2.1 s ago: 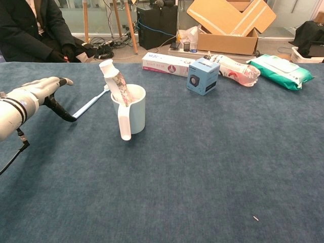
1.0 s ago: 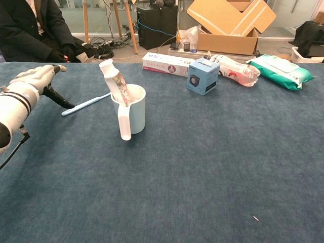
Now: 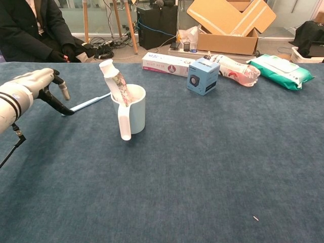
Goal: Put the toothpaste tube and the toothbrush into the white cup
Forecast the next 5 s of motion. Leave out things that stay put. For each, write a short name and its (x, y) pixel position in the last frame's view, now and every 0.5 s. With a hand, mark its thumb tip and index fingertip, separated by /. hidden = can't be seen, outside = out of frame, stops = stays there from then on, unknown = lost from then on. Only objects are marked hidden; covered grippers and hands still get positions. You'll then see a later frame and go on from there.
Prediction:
five-fingered robot hand: (73, 112)/(68, 99) (73, 116)/(66, 103) (73, 116)/(66, 104) (70, 112)/(63, 101) (72, 113)/(65, 102) (65, 113)/(57, 101) (72, 109)/(64, 99) (69, 112)/(62, 102) (67, 112)/(60, 104) (66, 113)/(59, 106) (67, 113)/(60, 107)

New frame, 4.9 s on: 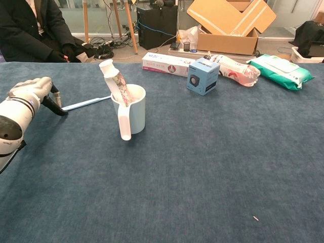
light blue toothbrush: (90, 102) (90, 100) (89, 99) (82, 96) (76, 95) (63, 103) (58, 118) (58, 121) stops
five-fingered robot hand: (67, 113)/(60, 107) (67, 112)/(61, 107) (68, 112)/(61, 107) (67, 111)/(60, 105) (64, 110)/(56, 104) (48, 115)/(39, 110) (16, 124)/(8, 121) (24, 123)/(21, 109) (40, 125)/(37, 98) (50, 132)/(45, 96) (51, 139)/(45, 102)

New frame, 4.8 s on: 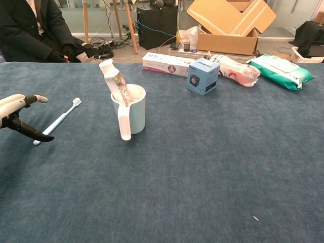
five-fingered robot hand: (53, 138)/(47, 101) (48, 141)/(42, 104) (32, 135)/(24, 99) (24, 129)/(14, 93) (31, 130)/(23, 94) (33, 134)/(23, 98) (26, 126)/(12, 92) (38, 114)/(29, 89) (52, 115)/(47, 98) (58, 118)/(54, 106) (59, 123)/(55, 111)

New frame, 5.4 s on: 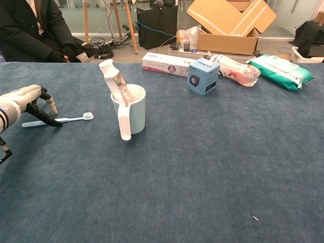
light blue toothbrush: (58, 120) (57, 120) (57, 120) (56, 120) (56, 120) (54, 120) (51, 120) (46, 117) (27, 106) (5, 81) (12, 52)
five-fingered robot hand: (61, 124)/(56, 114) (61, 123)/(54, 116) (59, 123)/(53, 117) (58, 124)/(52, 118) (56, 124)/(51, 118) (55, 124)/(49, 119) (53, 124)/(47, 120) (47, 121)/(42, 116) (33, 115)/(28, 110) outside (14, 51)/(9, 47)

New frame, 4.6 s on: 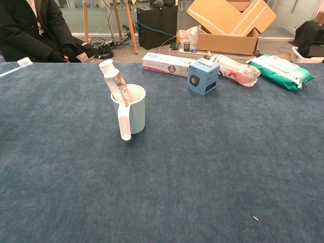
light blue toothbrush: (1, 75) (15, 46) (67, 30) (100, 27) (115, 29) (125, 31) (135, 35) (141, 39) (144, 38) (145, 33) (143, 46)
five-fingered robot hand: outside (14, 51)/(9, 47) (68, 35)/(62, 30) (103, 30)/(96, 25) (117, 33)/(111, 30) (127, 35)/(121, 33) (137, 38)/(131, 36) (143, 42)/(138, 41) (146, 41)/(145, 42) (145, 38)/(150, 41) (142, 41)/(148, 41)

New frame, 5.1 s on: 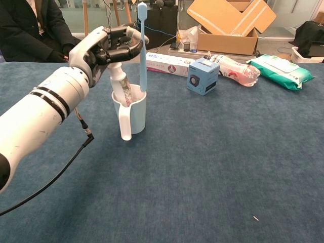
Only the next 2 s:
light blue toothbrush: (143, 49) (129, 101) stops
five-fingered robot hand: (142, 42)/(148, 42) (133, 36)/(140, 35) (126, 27)/(134, 17) (47, 53)/(66, 30) outside

